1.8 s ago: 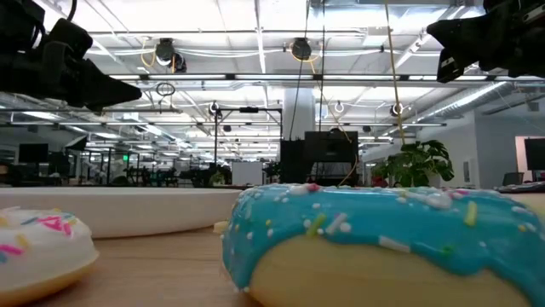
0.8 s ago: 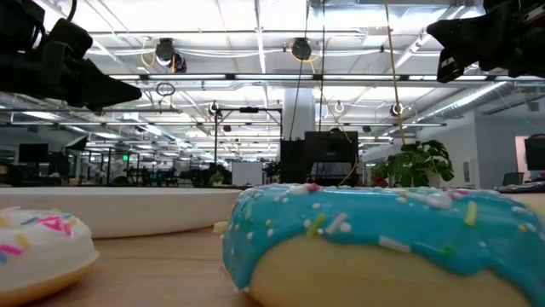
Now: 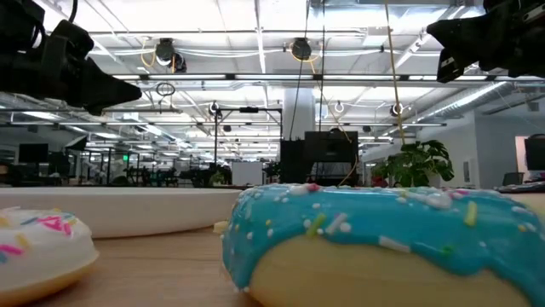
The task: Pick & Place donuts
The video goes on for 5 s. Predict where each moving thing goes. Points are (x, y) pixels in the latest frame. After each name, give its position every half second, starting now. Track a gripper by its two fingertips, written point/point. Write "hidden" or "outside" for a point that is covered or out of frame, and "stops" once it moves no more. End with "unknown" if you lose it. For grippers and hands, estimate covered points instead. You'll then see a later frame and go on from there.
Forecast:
robot's left gripper: (143, 95)/(142, 92) (144, 95)/(143, 92) (139, 56)/(136, 52) (147, 9)/(144, 5) outside outside outside outside outside outside outside
robot's right gripper: (433, 49)/(433, 49) (433, 47)/(433, 47) (433, 44)/(433, 44) (432, 60)/(432, 60) (433, 55)/(433, 55) (432, 62)/(432, 62) (433, 56)/(433, 56) (432, 56)/(432, 56) (432, 56)/(432, 56) (432, 54)/(432, 54) (433, 51)/(433, 51)

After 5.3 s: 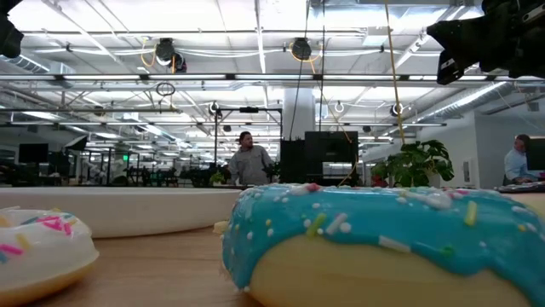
chocolate sprinkled donut: hidden hidden (147, 146) (160, 180) (145, 202) stops
robot's left gripper: outside outside (158, 149)/(157, 149) (165, 182)/(164, 183) (150, 200)/(143, 201) (171, 174)/(154, 173) (125, 70)/(96, 50) outside (17, 12)/(17, 12) outside outside
robot's right gripper: (433, 51)/(433, 51) (433, 50)/(433, 50) (433, 48)/(433, 48) (432, 49)/(432, 49) (433, 45)/(433, 45) (433, 45)/(433, 45) (433, 45)/(433, 45) (433, 43)/(433, 43) (433, 42)/(433, 42) (433, 40)/(433, 40) (436, 36)/(436, 36)

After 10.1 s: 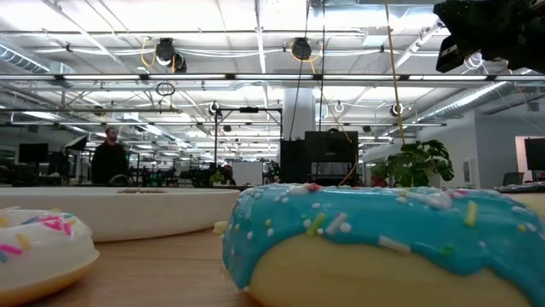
blue frosted donut: hidden hidden (66, 128) (47, 184) (47, 198) (49, 202) stops
robot's left gripper: outside outside (83, 107)/(78, 105) (36, 200)/(31, 200) (57, 200)/(24, 200) (73, 171)/(27, 159) (106, 50)/(83, 28) outside outside outside outside
robot's right gripper: (439, 30)/(439, 30) (439, 31)/(439, 31) (438, 34)/(438, 34) (438, 35)/(438, 35) (438, 35)/(438, 35) (438, 35)/(438, 35) (438, 34)/(438, 34) (438, 35)/(438, 35) (437, 39)/(437, 39) stops

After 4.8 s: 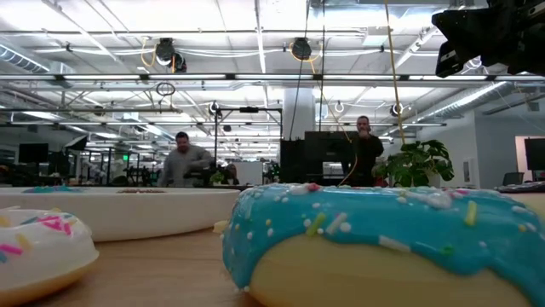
pale frosted donut: hidden hidden hidden hidden hidden hidden hidden hidden hidden (129, 2) (227, 55)
robot's left gripper: outside outside outside outside outside outside outside outside outside outside (222, 61)/(221, 60)

